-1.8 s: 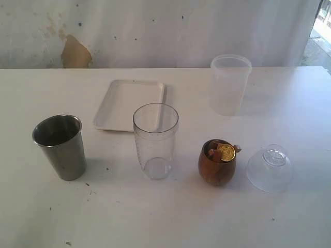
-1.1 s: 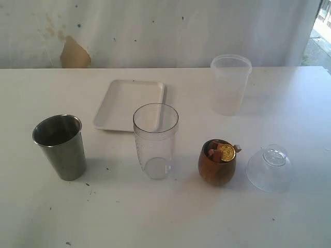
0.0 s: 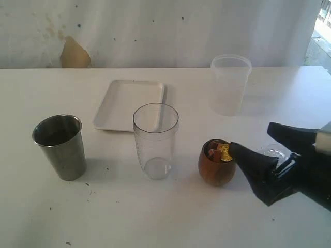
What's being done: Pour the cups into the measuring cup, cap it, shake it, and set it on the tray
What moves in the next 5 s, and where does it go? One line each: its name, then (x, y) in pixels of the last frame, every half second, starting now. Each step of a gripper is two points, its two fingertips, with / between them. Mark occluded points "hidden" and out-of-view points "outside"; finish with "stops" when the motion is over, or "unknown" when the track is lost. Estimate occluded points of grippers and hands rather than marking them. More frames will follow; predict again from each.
wooden cup: (217, 163) (217, 163) (217, 163) (217, 163) (217, 163) (217, 163) (217, 163) (217, 163) (212, 164) (208, 165) (207, 166)
clear dome lid: (270, 169) (270, 169) (270, 169) (270, 169) (270, 169) hidden hidden hidden (275, 164) stops
gold coins and brown cubes: (221, 152) (221, 152) (221, 152) (221, 152) (221, 152) (221, 152) (221, 152) (221, 152) (216, 154) (212, 155) (210, 156)
robot's right gripper: (228, 148)/(263, 128) (215, 157)/(245, 134) (214, 156)/(250, 128) (207, 170)/(241, 146) (199, 169)/(228, 146) (195, 164)/(223, 141) (205, 168)/(235, 142) (201, 177)/(229, 150) (198, 180)/(225, 154) (190, 183)/(216, 157) (184, 181)/(209, 157)

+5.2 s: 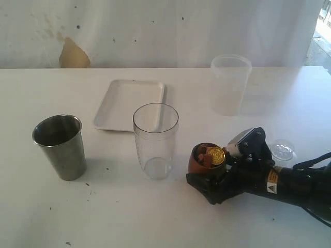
wooden cup: (207, 166) (207, 166) (206, 160) (210, 111) (209, 61) (183, 60) (178, 72) (175, 73) (173, 75) (169, 78) (167, 81)
gold coins and brown cubes: (210, 156) (210, 156) (210, 150) (216, 102) (215, 54) (185, 54) (177, 68) (171, 72) (167, 78) (164, 87) (163, 93)
robot's right gripper: (187, 177)/(214, 155) (183, 176)/(209, 157) (184, 168)/(204, 152) (196, 125)/(222, 112) (187, 77)/(215, 60) (165, 85)/(187, 62) (168, 89)/(184, 58) (167, 90)/(177, 54) (168, 93)/(171, 56) (166, 95)/(161, 58) (167, 95)/(159, 58)

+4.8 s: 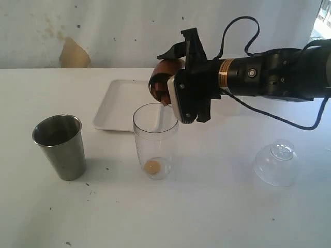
wooden cup: (168, 80) (167, 81) (164, 82) (163, 82) (162, 81) (159, 80) (157, 81) (157, 82) (155, 68) (204, 20) (266, 48)
gold coins and brown cubes: (163, 92) (163, 95) (162, 95) (162, 96) (161, 121) (159, 152) (157, 162) stops
robot's right gripper: (167, 95)/(160, 58) (169, 94)/(158, 59) (166, 93)/(153, 58) (165, 92)/(151, 59) (157, 88)/(144, 53) (161, 88)/(145, 55) (160, 86)/(140, 58) (161, 85)/(140, 59) (159, 83)/(144, 51) (178, 19)/outside (293, 42)/(330, 40)

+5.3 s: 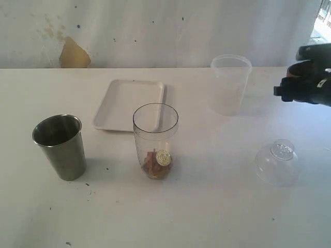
wooden cup: (301, 80) (286, 90) (286, 94) (287, 98) (287, 101) stops
robot's right gripper: (282, 87)/(314, 85) (263, 95)/(292, 93) (266, 97)/(294, 99) (267, 100)/(295, 101) (264, 97)/(298, 98) (272, 76)/(308, 76) (303, 29)/outside outside stops

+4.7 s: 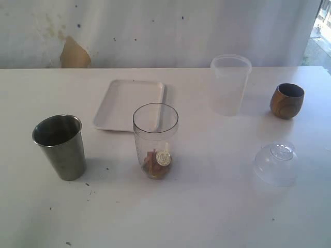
robot's left gripper: outside outside outside outside outside outside outside outside outside (10, 152)/(55, 168) (39, 146)/(77, 164)

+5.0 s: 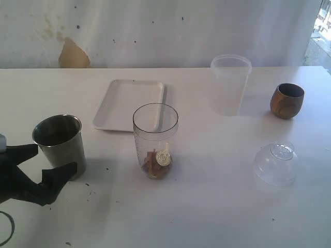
steel cup: (61, 147) (61, 147) (61, 147) (62, 128) (63, 109) (93, 80) (120, 70) (126, 71) (128, 67) (130, 62) (133, 70)
robot's left gripper: (39, 146)/(77, 164) (53, 138)/(87, 156) (58, 135)/(91, 153) (68, 138)/(90, 154) (68, 122)/(91, 136) (104, 71)/(126, 88) (124, 58)/(144, 78) (134, 58)/(149, 87) (134, 54)/(149, 85) (136, 47)/(151, 77) (140, 58)/(150, 91)

